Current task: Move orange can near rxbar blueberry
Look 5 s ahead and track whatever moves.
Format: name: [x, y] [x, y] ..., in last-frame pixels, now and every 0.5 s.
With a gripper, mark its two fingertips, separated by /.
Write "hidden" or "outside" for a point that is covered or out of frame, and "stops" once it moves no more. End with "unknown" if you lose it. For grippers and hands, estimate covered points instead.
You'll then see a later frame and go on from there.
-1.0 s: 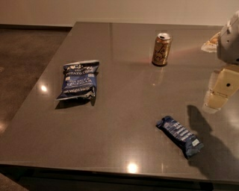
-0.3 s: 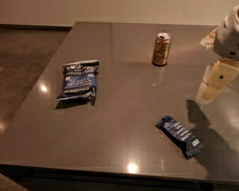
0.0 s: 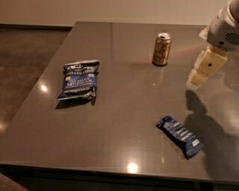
orange soda can: [162, 50] [162, 50] [162, 50] [162, 50] [162, 50] [162, 50] [165, 47] [166, 46] [168, 50] [172, 59] [174, 67]
robot gripper: [192, 86]/[200, 35] [181, 68]/[201, 30] [170, 59]/[192, 31] [160, 56]/[182, 31] [154, 54]/[174, 32] [156, 50]/[170, 35] [160, 46]/[165, 39] [162, 46]/[166, 39] [165, 50]/[168, 41] [169, 60]/[172, 49] [173, 69]/[175, 56]

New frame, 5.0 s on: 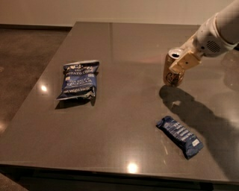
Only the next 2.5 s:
orange soda can: [174, 67] [177, 77] [180, 85] [180, 91] [181, 94] [181, 95]
robot gripper: [173, 69]/[175, 56] [177, 80]/[178, 66] [181, 88]/[180, 72] [182, 94]/[181, 77] [183, 98]/[182, 80] [184, 99]/[182, 80]

